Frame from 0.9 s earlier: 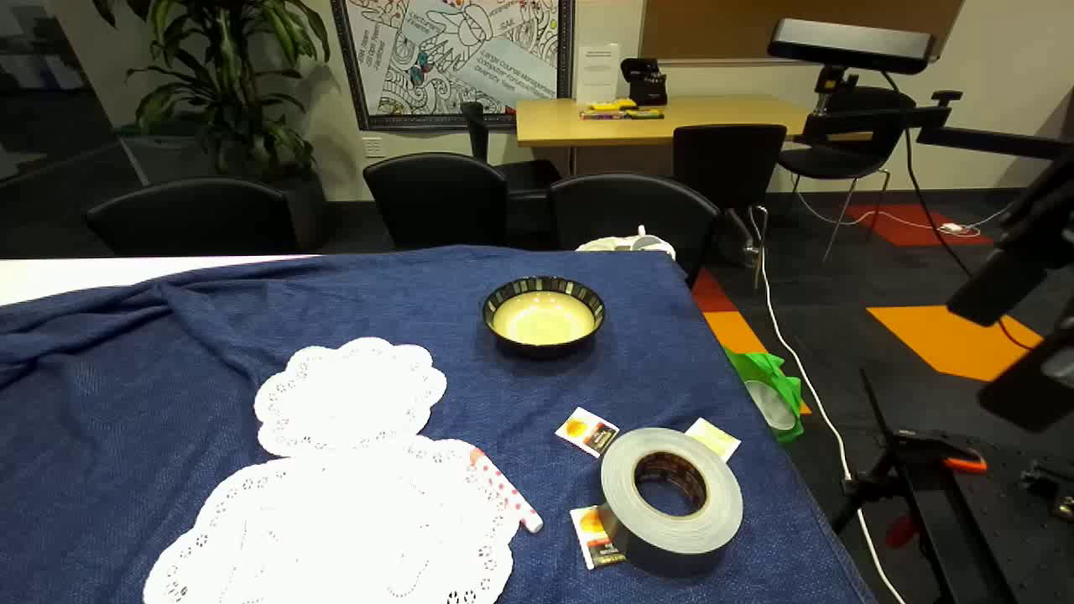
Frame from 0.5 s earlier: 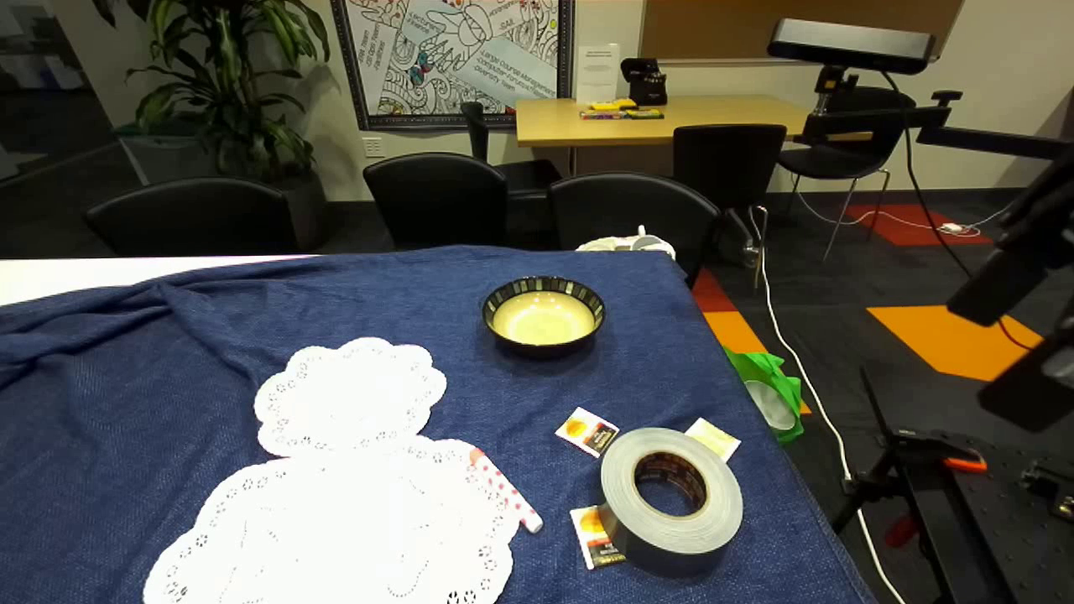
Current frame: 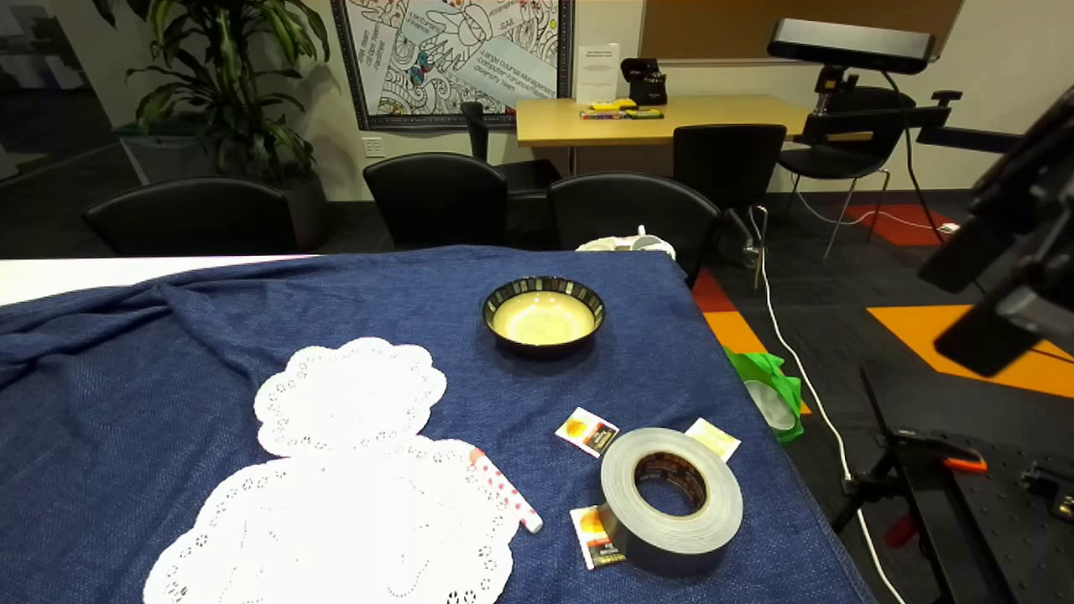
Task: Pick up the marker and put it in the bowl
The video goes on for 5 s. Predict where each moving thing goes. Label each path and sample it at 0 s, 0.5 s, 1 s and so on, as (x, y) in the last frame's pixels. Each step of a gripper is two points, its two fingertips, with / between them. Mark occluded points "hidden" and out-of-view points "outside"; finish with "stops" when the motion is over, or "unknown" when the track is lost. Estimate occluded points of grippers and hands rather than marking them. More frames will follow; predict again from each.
gripper: (928, 282)/(954, 354) (798, 185)/(766, 211) (671, 247)/(603, 284) (604, 330)/(532, 372) (590, 371)/(521, 417) (579, 371)/(510, 413) (551, 396)/(485, 436) (547, 436)/(485, 479) (536, 446)/(480, 485) (522, 453)/(477, 484) (514, 462)/(480, 486)

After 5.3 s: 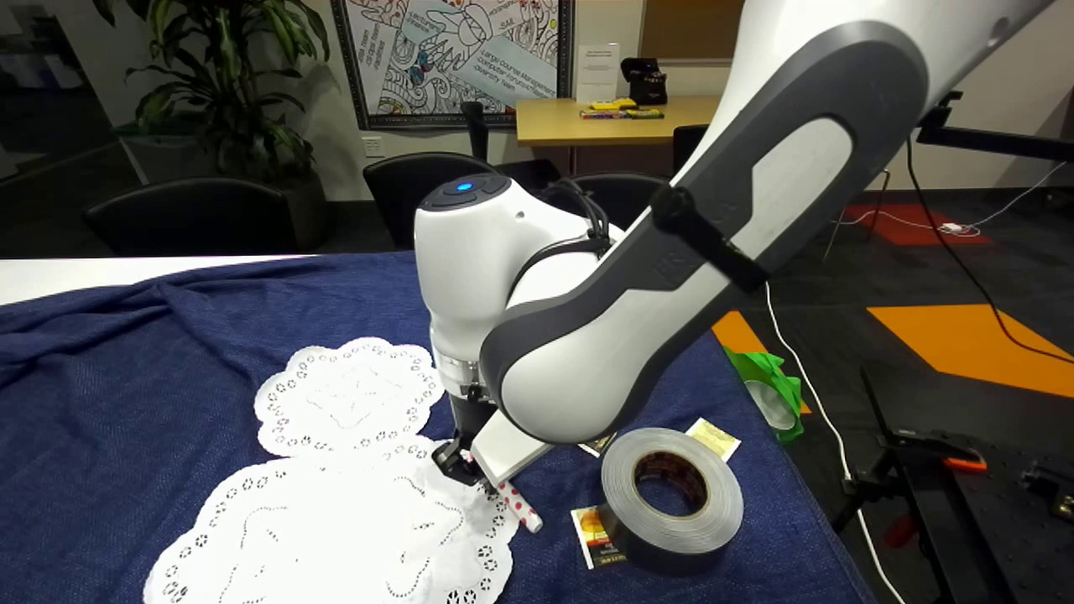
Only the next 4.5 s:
white marker with red dots: (505, 490) (500, 476) (504, 396) (518, 307) (537, 249) (548, 244) (541, 279) (534, 318) (543, 324) (542, 325)
gripper: (507, 472)/(490, 485) (500, 465)/(487, 474) (503, 397)/(490, 406) (516, 285)/(502, 289) (541, 233)/(528, 235) (550, 232)/(539, 235) (552, 262)/(541, 266) (561, 264)/(530, 278) (566, 220)/(515, 240) (620, 188)/(567, 209)

